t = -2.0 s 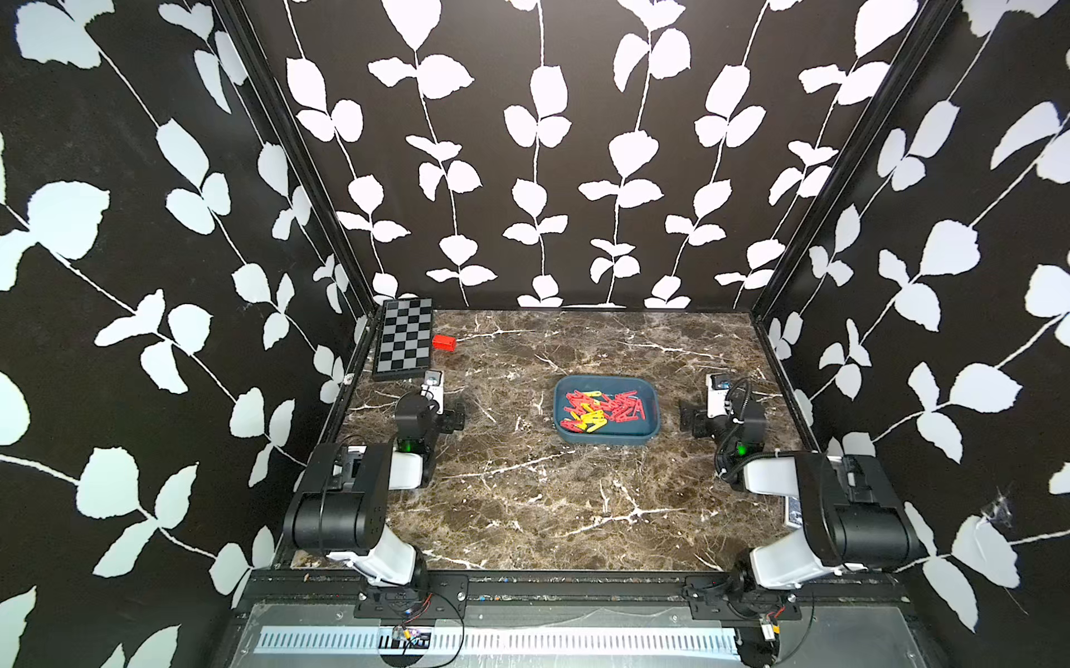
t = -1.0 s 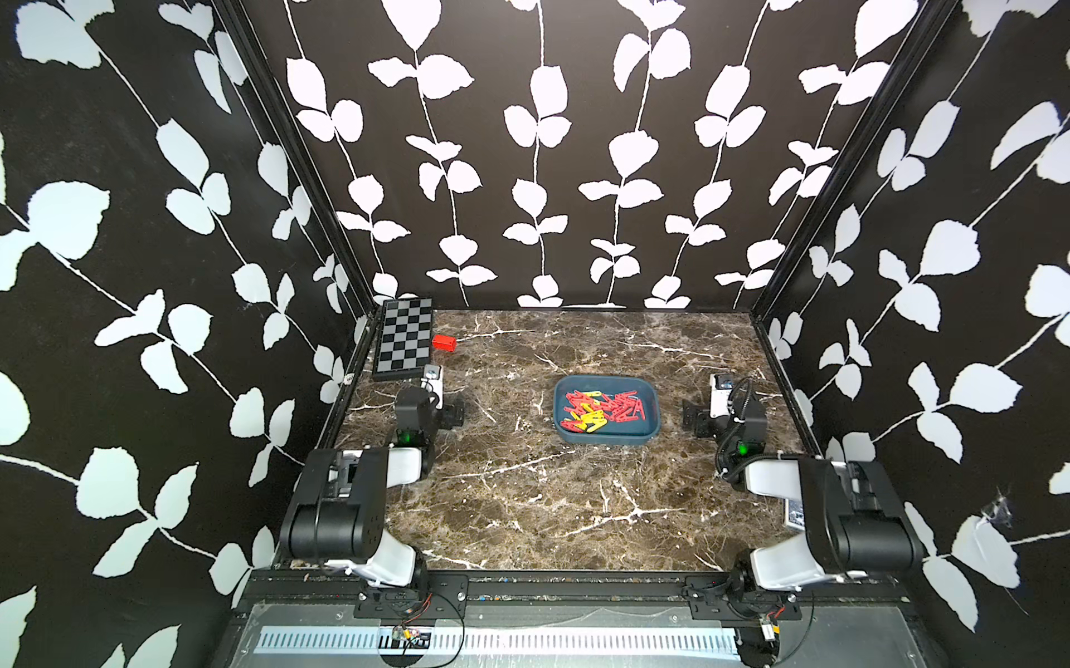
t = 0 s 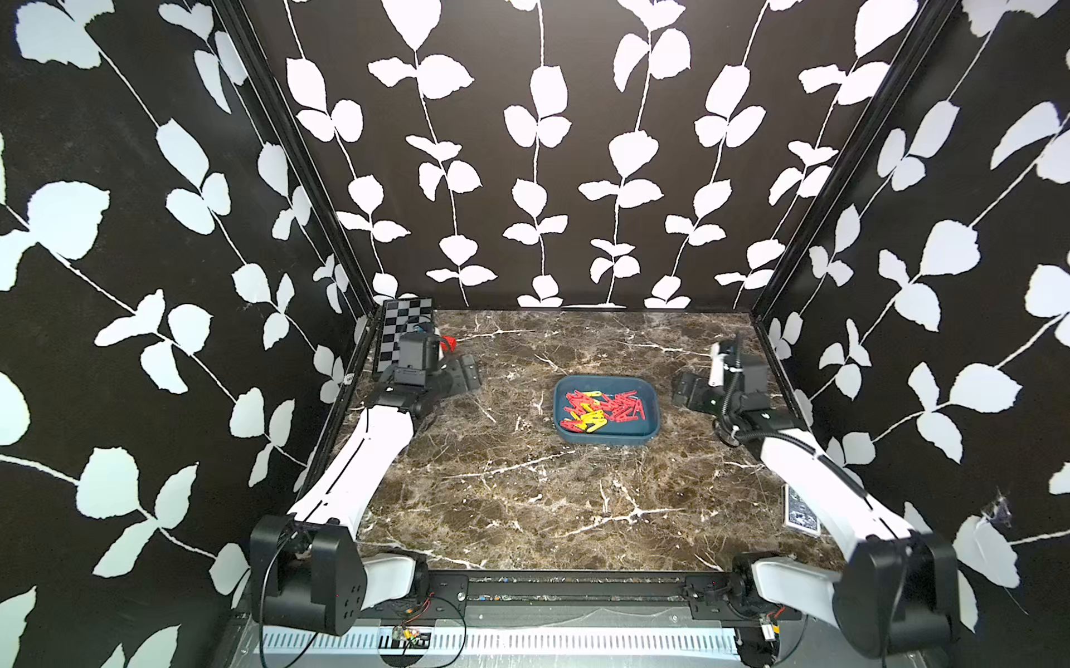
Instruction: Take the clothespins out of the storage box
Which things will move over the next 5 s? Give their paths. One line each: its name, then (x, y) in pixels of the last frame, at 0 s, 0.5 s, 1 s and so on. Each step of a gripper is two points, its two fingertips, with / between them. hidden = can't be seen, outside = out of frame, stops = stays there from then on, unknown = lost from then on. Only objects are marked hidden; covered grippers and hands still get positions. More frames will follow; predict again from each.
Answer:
teal storage box: (605, 409) (605, 409) (584, 406) (574, 404) stops
red clothespin: (577, 399) (577, 399) (555, 398) (547, 397) stops
red clothespin: (617, 412) (617, 412) (597, 408) stops
red clothespin: (627, 404) (627, 404) (606, 401) (598, 399) stops
yellow clothespin: (590, 397) (590, 397) (570, 395) stops
left gripper: (480, 387)/(473, 359) (502, 397)/(498, 372) (508, 398)/(505, 374) (524, 396)/(522, 373) (526, 397)/(551, 387) (531, 399)/(563, 393) (534, 400)/(566, 394) (538, 397)/(564, 392) (539, 397)/(557, 393) (540, 396)/(549, 394) (536, 396)/(545, 394)
right gripper: (672, 402)/(677, 374) (655, 412)/(658, 392) (624, 407)/(624, 393) (614, 400)/(614, 386) (612, 394)/(614, 372) (621, 395)/(623, 370) stops

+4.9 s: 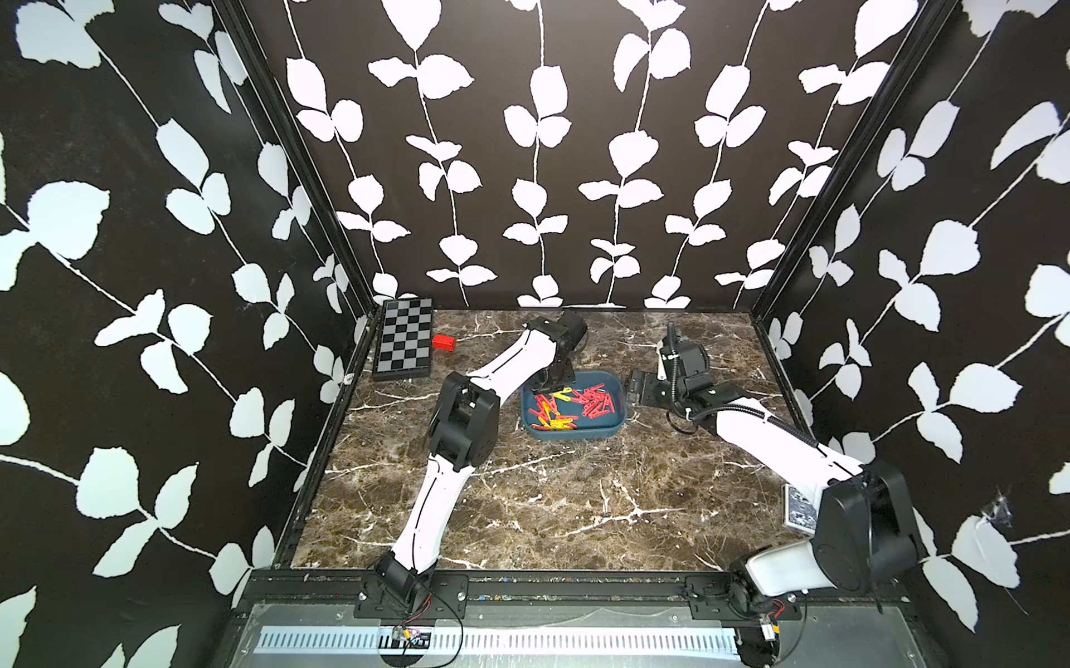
red clothespin: (542, 401) (533, 404) (512, 456) (519, 468) (523, 476) stops
left gripper: (538, 396)/(547, 394) (528, 396)/(537, 396) (507, 448)/(515, 448) (515, 460)/(523, 460) (512, 462)/(534, 463) (516, 439)/(531, 425) (524, 426)/(526, 400) (525, 424)/(527, 399) stops
right gripper: (627, 401)/(629, 376) (612, 404)/(612, 379) (590, 411)/(590, 386) (588, 410)/(588, 385) (588, 408)/(585, 384) (587, 408)/(581, 387) (582, 418)/(575, 399) (580, 424)/(573, 409) (580, 423)/(575, 414) (582, 419)/(575, 416) (589, 411)/(582, 409)

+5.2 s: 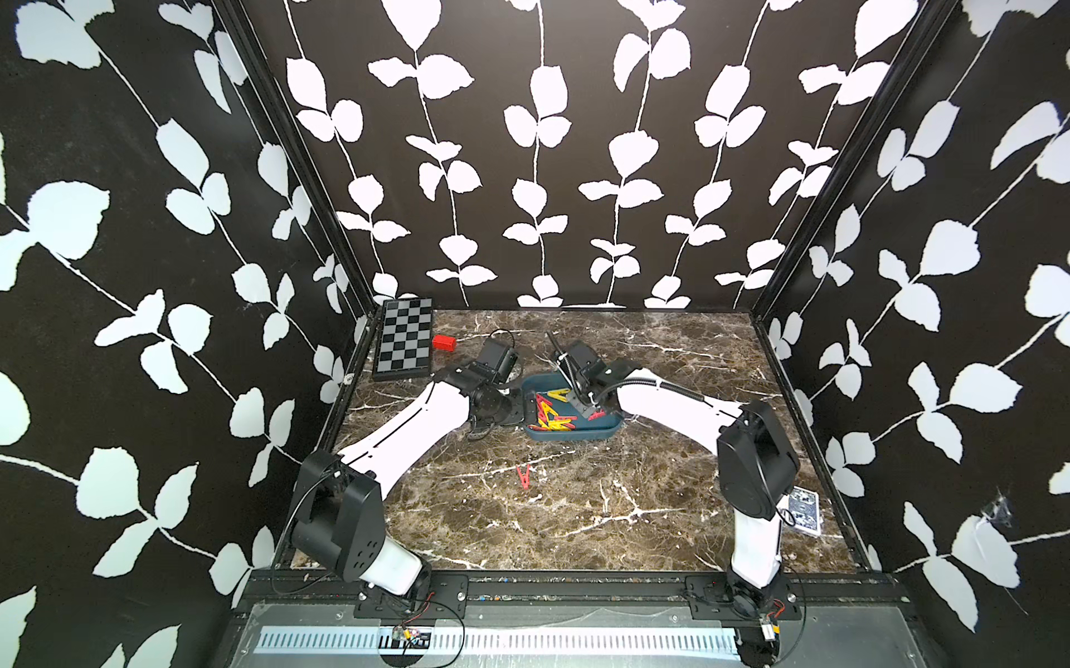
red clothespin: (590, 411) (596, 428) (615, 478) stops
right gripper: (592, 407)/(585, 406) (597, 420)/(589, 423) (617, 468)/(608, 472) (616, 472)/(606, 476) (618, 466)/(599, 466) (600, 442)/(593, 419) (594, 420)/(585, 399) (595, 424)/(583, 406) (593, 421)/(583, 408) (593, 416)/(584, 406) (596, 409)/(586, 399)

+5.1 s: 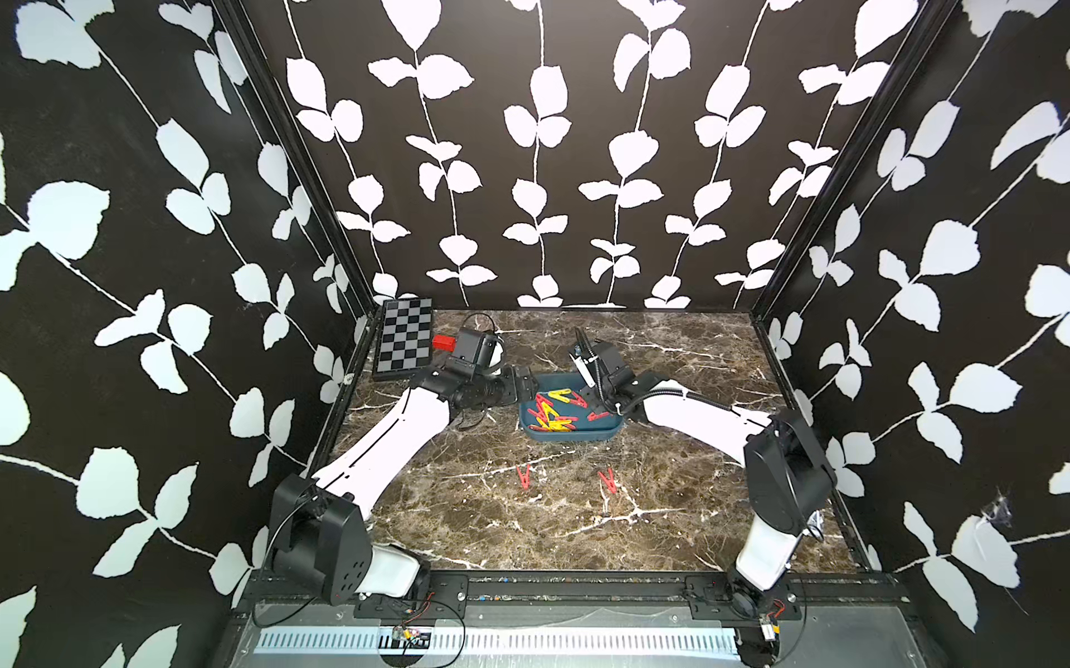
red clothespin: hidden hidden hidden hidden hidden (597, 402) (603, 408) (600, 440) (595, 473) stops
right gripper: (597, 407)/(587, 397) (592, 409)/(580, 397) (587, 412)/(576, 398) (587, 411)/(577, 401) (588, 409)/(581, 405) (596, 400)/(589, 399) (603, 403)/(595, 402) (600, 432)/(592, 432) (597, 463)/(588, 465) (596, 468)/(584, 470) (593, 459)/(584, 451)

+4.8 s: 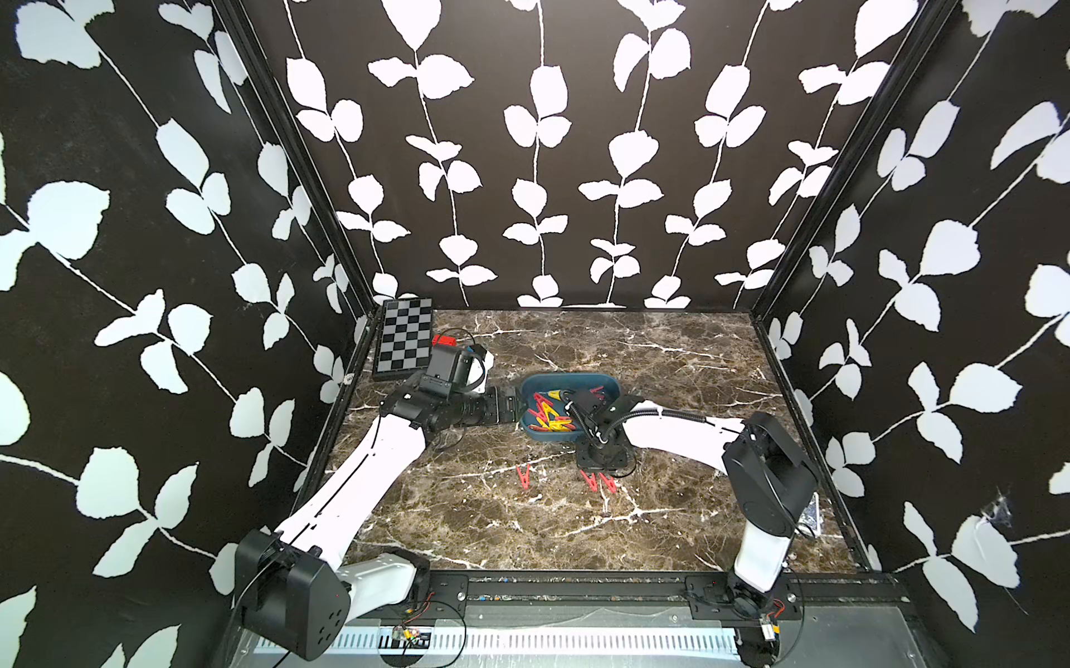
left gripper: (525, 419)/(525, 394) (525, 417)/(524, 392) (529, 412)/(535, 391) (535, 406)/(555, 392) (540, 401)/(569, 393) (543, 402)/(565, 395) (545, 402)/(561, 397) (542, 400)/(560, 395) (531, 402)/(556, 395) (532, 406)/(560, 400) (544, 406)/(571, 399)
right gripper: (595, 471)/(582, 473) (590, 446)/(587, 427) (596, 433)/(596, 406) (609, 427)/(609, 400) (619, 422)/(619, 396) (619, 422)/(619, 395) (620, 421)/(620, 394) (620, 423)/(620, 396) stops

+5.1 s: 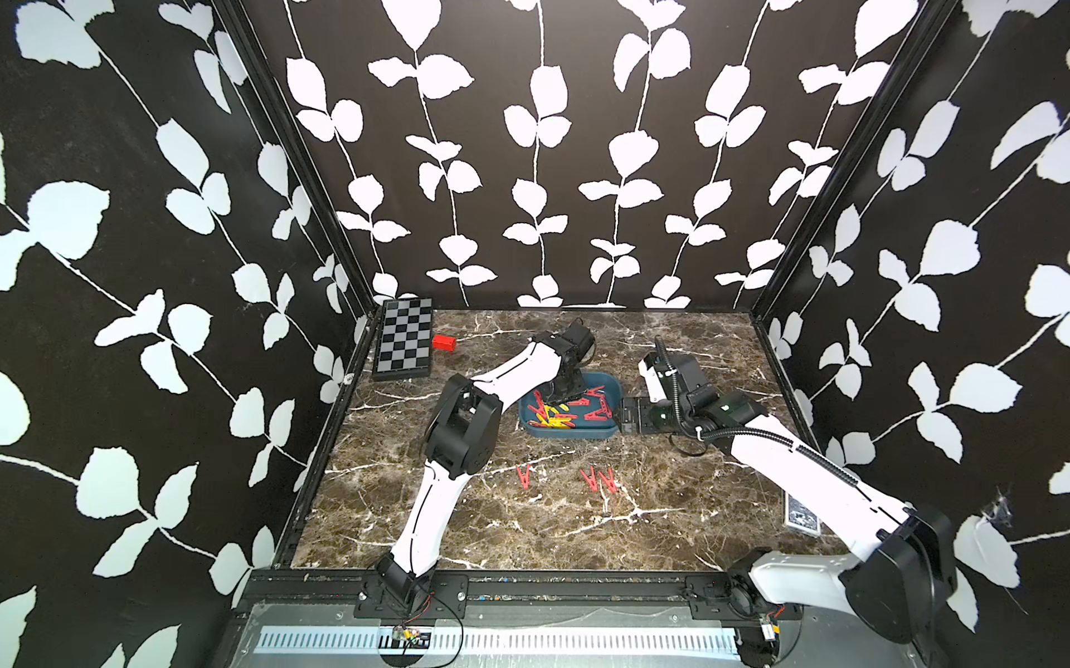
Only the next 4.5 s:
yellow clothespin: (558, 404) (557, 406) (555, 406) (550, 405) (542, 404) hidden hidden hidden hidden (542, 484)
left gripper: (547, 406)/(573, 399) (550, 407)/(567, 402) (552, 406)/(560, 404) (546, 403)/(554, 402) (536, 402)/(544, 402) (520, 438)/(528, 438) (533, 476)/(542, 476) (538, 484)/(547, 484) (531, 481)/(551, 480) (533, 461)/(552, 449)
right gripper: (622, 431)/(622, 402) (622, 431)/(622, 402) (620, 431)/(620, 402) (620, 431)/(620, 402) (618, 431)/(618, 403) (607, 436)/(604, 409) (602, 448)/(597, 421) (605, 451)/(600, 424) (601, 442)/(597, 416) (592, 424)/(588, 399)

